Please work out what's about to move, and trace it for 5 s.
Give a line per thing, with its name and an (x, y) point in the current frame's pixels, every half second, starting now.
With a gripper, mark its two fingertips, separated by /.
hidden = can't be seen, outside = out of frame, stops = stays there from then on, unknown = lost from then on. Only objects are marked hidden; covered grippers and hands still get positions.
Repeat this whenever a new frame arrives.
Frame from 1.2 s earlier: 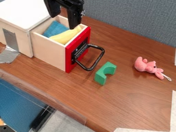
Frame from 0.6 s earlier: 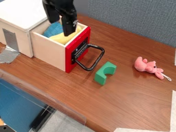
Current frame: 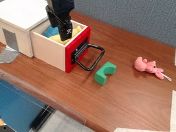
yellow toy banana: (66, 36) (66, 36) (66, 36) (66, 36) (66, 36) (65, 35) (65, 32) (69, 24) (83, 31) (108, 59) (122, 76)
black robot gripper: (65, 40)/(56, 26) (72, 33)/(63, 20) (73, 33)/(64, 21) (71, 38)/(62, 25) (68, 42)/(60, 29) (65, 44)/(59, 32) (65, 41)/(60, 32) (69, 34)/(65, 25) (82, 42)/(78, 32) (104, 70)/(102, 58) (117, 88)/(116, 75)

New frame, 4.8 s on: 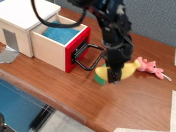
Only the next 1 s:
yellow toy banana: (118, 71) (127, 84) (136, 98)
black robot gripper: (114, 83)/(113, 70) (122, 97)/(121, 83) (130, 110)/(129, 96)

